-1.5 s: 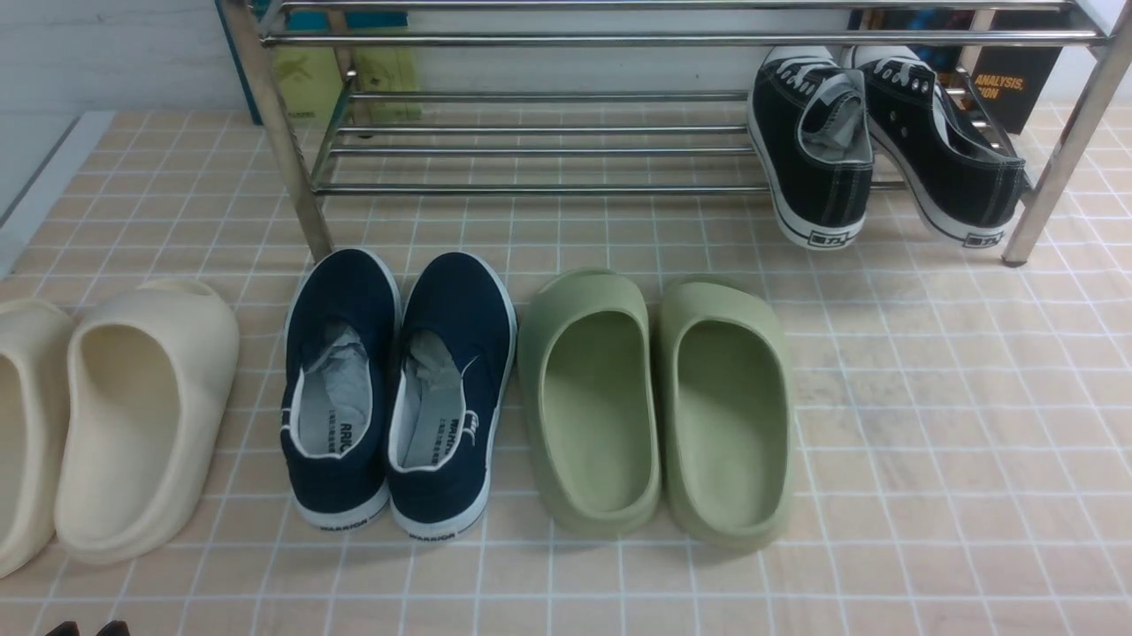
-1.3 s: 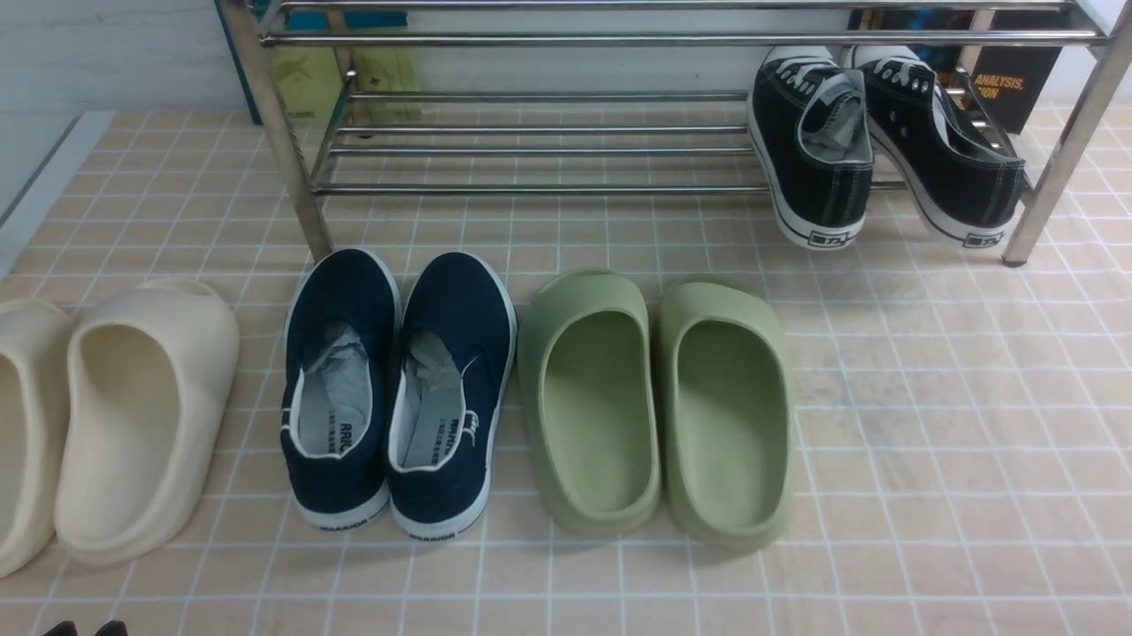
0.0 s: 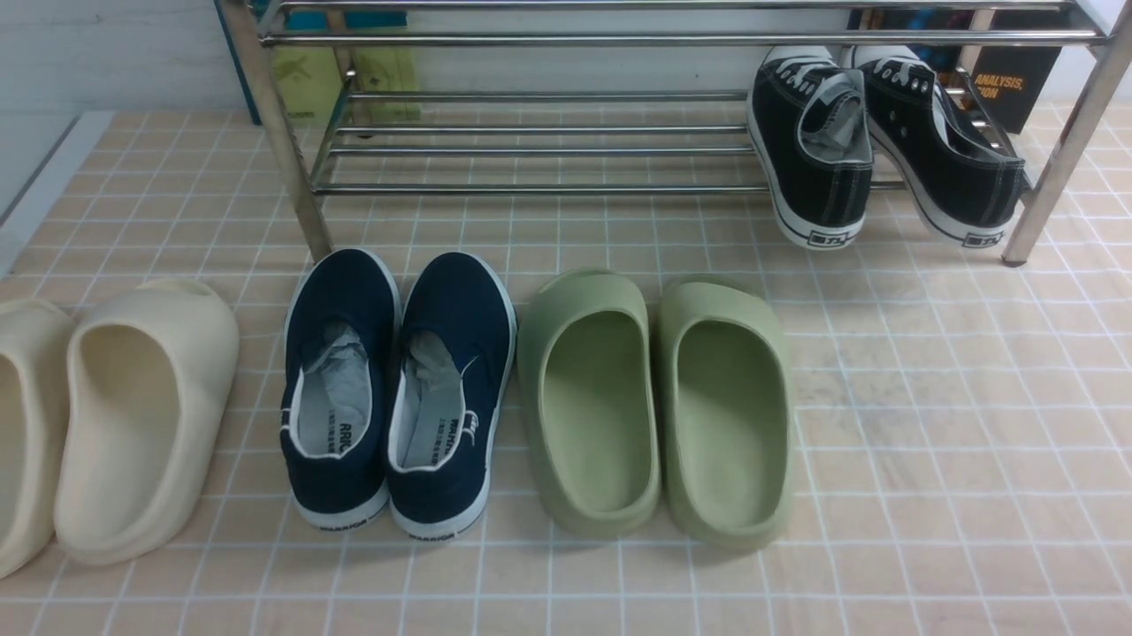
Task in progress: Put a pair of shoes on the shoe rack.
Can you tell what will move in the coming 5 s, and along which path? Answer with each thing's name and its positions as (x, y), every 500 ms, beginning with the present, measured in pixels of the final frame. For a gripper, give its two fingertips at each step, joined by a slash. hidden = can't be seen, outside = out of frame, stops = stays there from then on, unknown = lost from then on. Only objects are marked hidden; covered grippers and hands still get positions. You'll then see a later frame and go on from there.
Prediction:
navy slip-on shoe: (340, 387) (340, 387) (340, 387) (337, 388) (333, 390) (330, 392) (358, 258) (407, 161) (433, 128) (441, 139) (442, 141)
robot's left gripper: outside outside (229, 440)/(229, 440) (300, 377)/(340, 377) (306, 389)/(359, 396) (329, 413)/(338, 414) (313, 246)/(319, 246) (393, 140)/(398, 140) (425, 125)/(432, 124) (411, 112)/(455, 106) (275, 4)/(338, 12)

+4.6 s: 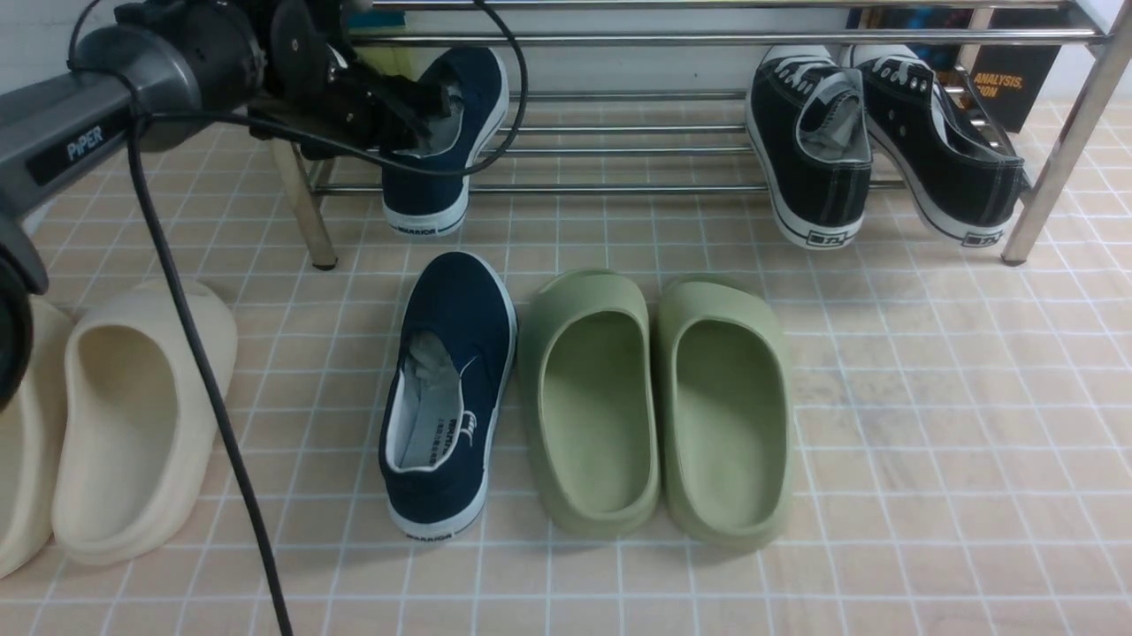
navy slip-on shoe: (449, 394) (449, 394) (449, 394) (442, 397) (486, 306) (530, 178) (537, 144) (536, 134) stops
robot's left gripper: (405, 115)/(451, 110) (240, 33)/(306, 44) (380, 390)/(429, 386) (422, 409)/(435, 408) (452, 320)/(456, 320) (514, 168)/(517, 168) (529, 125)/(532, 125) (524, 125)/(565, 115) (527, 115)/(543, 112) (512, 145)/(512, 145) (526, 120)/(526, 120)

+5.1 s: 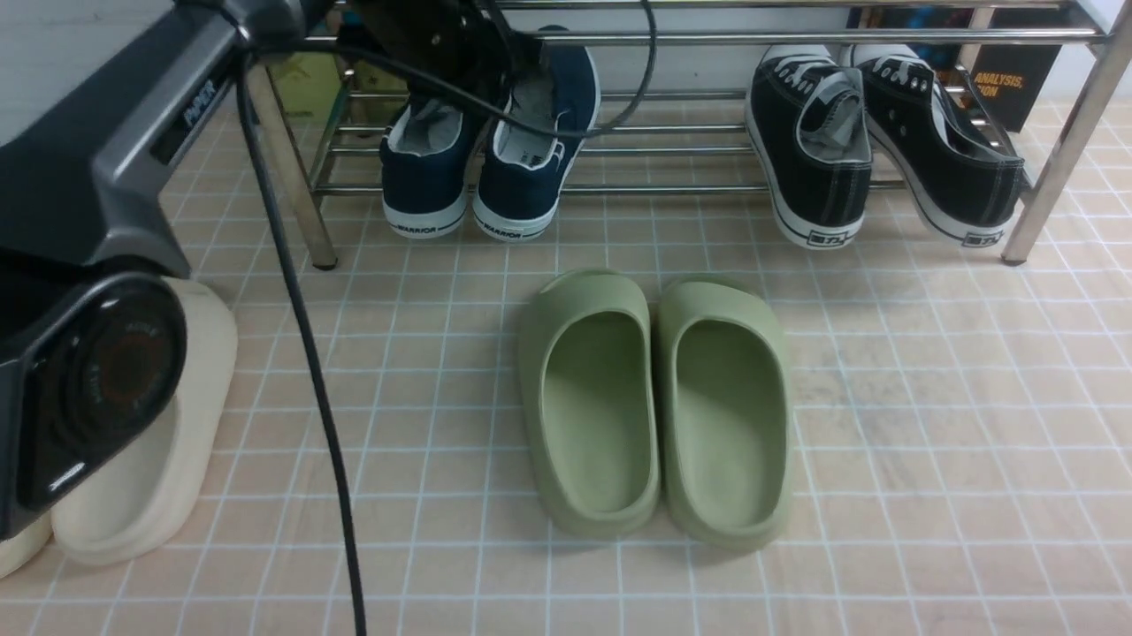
robot's left gripper: (522, 74)/(523, 74) (500, 192)/(502, 193) (511, 216)/(513, 216) (543, 194)/(546, 194) (437, 123)/(442, 125) (416, 108)/(422, 108) outside outside outside outside/(7, 522) (7, 602)/(23, 600)

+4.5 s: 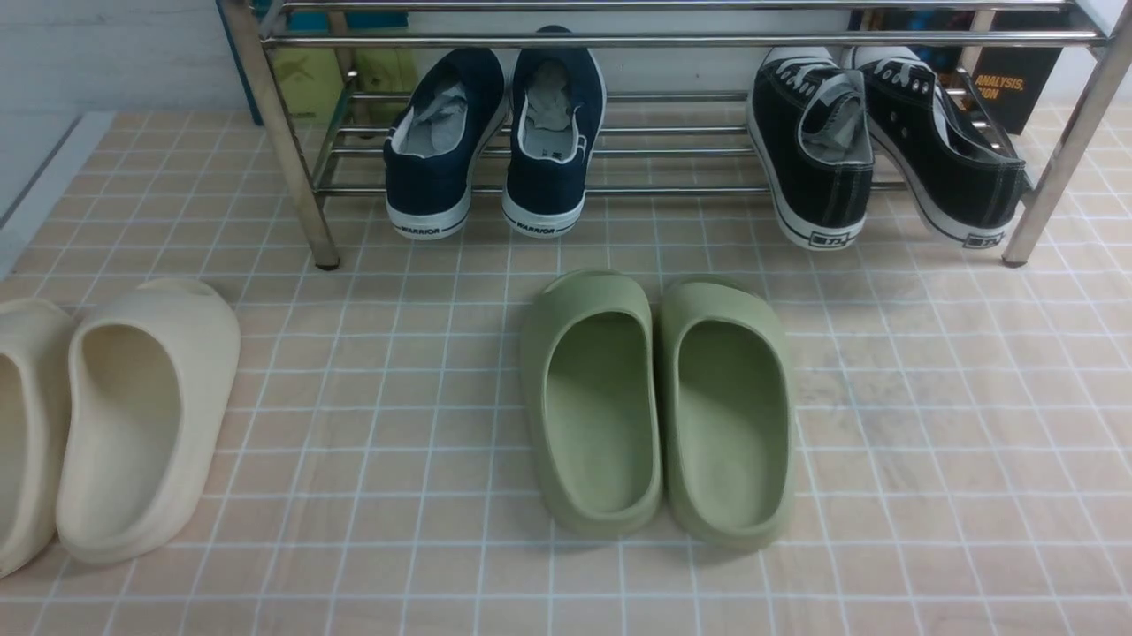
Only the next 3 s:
robot's left gripper: outside/(7, 522) (7, 602)/(23, 600) (84, 607)/(101, 608) (97, 612)/(116, 614) (112, 614)/(131, 617) stops

